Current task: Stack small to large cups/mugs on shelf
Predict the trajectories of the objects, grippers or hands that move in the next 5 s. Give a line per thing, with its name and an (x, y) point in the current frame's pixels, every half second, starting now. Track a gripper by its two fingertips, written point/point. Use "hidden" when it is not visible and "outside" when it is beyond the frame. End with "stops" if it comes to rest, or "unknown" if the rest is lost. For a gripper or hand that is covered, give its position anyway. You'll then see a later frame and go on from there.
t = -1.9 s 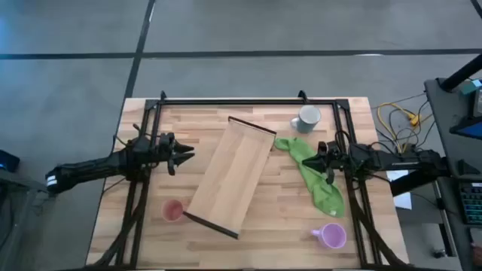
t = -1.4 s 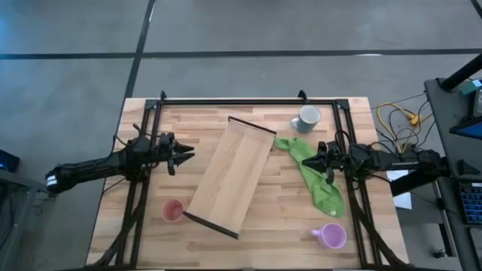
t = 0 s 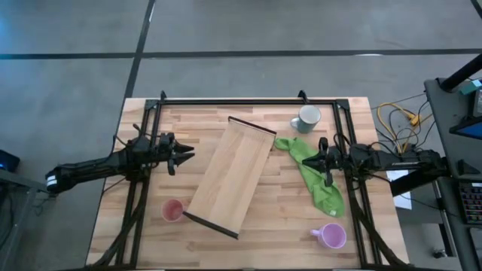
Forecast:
robot's left gripper: (194, 150)/(194, 155) (194, 150)/(194, 155) (193, 149)/(194, 154) (183, 119)/(185, 126) (174, 89)/(176, 97) (175, 85)/(177, 93) (177, 119)/(179, 124) (172, 152)/(173, 157) (158, 169)/(158, 174) (159, 175)/(160, 180) (167, 175)/(168, 180)
robot's right gripper: (302, 162)/(302, 161) (302, 159)/(302, 158) (315, 139)/(316, 138) (327, 131)/(327, 129) (310, 114)/(310, 113) (305, 108)/(306, 106) (314, 122)/(314, 121) (310, 120)/(311, 119) (308, 126)/(309, 125) (308, 130)/(309, 129) (310, 133)/(310, 132)

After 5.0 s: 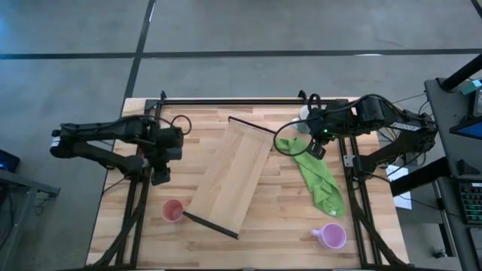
pink plastic cup: (173, 211) (173, 211) (173, 211) (173, 211) (173, 211) (173, 211) (173, 211) (173, 211) (173, 210) (171, 208) (167, 196)
robot's left gripper: (167, 175)/(168, 180) (176, 174)/(177, 179) (179, 169)/(179, 175) (175, 169)/(175, 169) (168, 181)/(168, 181) (166, 198)/(166, 198) (178, 208)/(178, 208) (172, 205)/(172, 205) (170, 196)/(171, 202) (170, 199)/(171, 200) (165, 187)/(165, 187)

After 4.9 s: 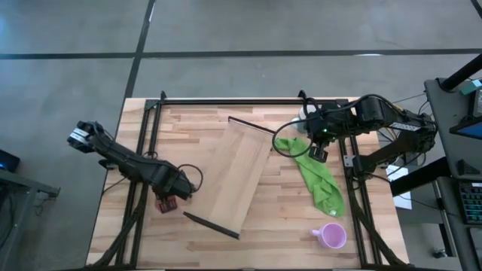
pink plastic cup: (166, 202) (173, 175) (177, 163) (181, 154) (185, 156) stops
robot's left gripper: (163, 192)/(163, 192) (168, 167)/(168, 167) (169, 149)/(169, 149) (174, 148)/(174, 148) (177, 148)/(177, 149) (180, 141)/(183, 144) (187, 126)/(190, 129) (192, 111)/(196, 115) (202, 101)/(205, 104) (205, 92)/(208, 96) (208, 88)/(210, 92)
robot's right gripper: (308, 137)/(308, 136) (308, 137)/(308, 136) (308, 137)/(308, 136) (308, 137)/(308, 136) (308, 137)/(308, 136) (307, 137)/(308, 136) (304, 137)/(306, 130) (315, 129)/(316, 122) (311, 121)/(311, 116) (310, 126)/(310, 121) (309, 128)/(309, 123)

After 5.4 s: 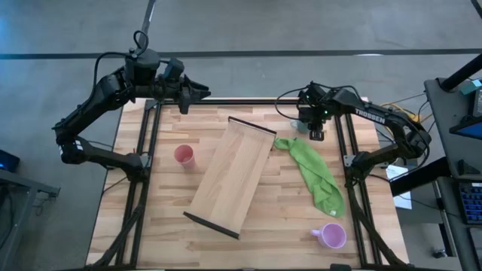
grey-green mug with white interior: (307, 119) (306, 119) (307, 120) (308, 121) (300, 124) (289, 126) (264, 132) (252, 137) (252, 139) stops
robot's right gripper: (307, 127)/(307, 123) (307, 125)/(307, 124) (309, 126)/(309, 126) (312, 124)/(312, 124) (309, 128)/(309, 128) (298, 132)/(298, 132) (273, 138)/(272, 138) (259, 140)/(259, 140) (258, 144)/(258, 144) stops

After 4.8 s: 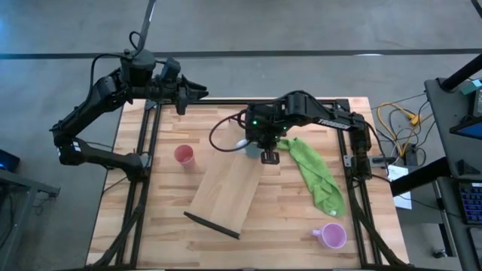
robot's left gripper: (206, 88)/(208, 92) (206, 88)/(208, 92) (206, 88)/(208, 92) (206, 88)/(208, 92) (207, 107)/(208, 111) (202, 145)/(202, 149) (190, 153)/(191, 158) (184, 157)/(187, 162) (185, 160)/(188, 164) (188, 156)/(191, 160) (190, 160)/(190, 160)
robot's right gripper: (259, 146)/(259, 145) (255, 146)/(255, 145) (250, 146)/(249, 143) (247, 145)/(247, 143) (273, 154)/(274, 152) (277, 149)/(278, 147) (271, 165)/(272, 163) (277, 185)/(277, 183) stops

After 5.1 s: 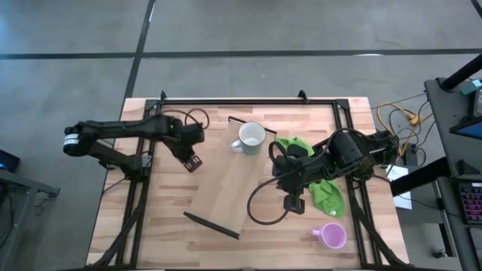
pink plastic cup: (188, 155) (197, 145) (211, 156) (226, 168) (235, 172) stops
robot's left gripper: (190, 158)/(190, 158) (196, 147)/(196, 147) (220, 173)/(220, 173) (226, 176)/(226, 176) (232, 176)/(233, 179) (244, 174)/(245, 178) (240, 158)/(241, 163) (238, 155)/(239, 160) (235, 163)/(236, 168) stops
robot's right gripper: (278, 187)/(278, 184) (276, 180)/(276, 178) (279, 171)/(279, 168) (279, 171)/(279, 168) (280, 171)/(280, 168) (287, 180)/(287, 177) (308, 220)/(308, 217) (325, 239)/(327, 237) (322, 242)/(324, 242) stops

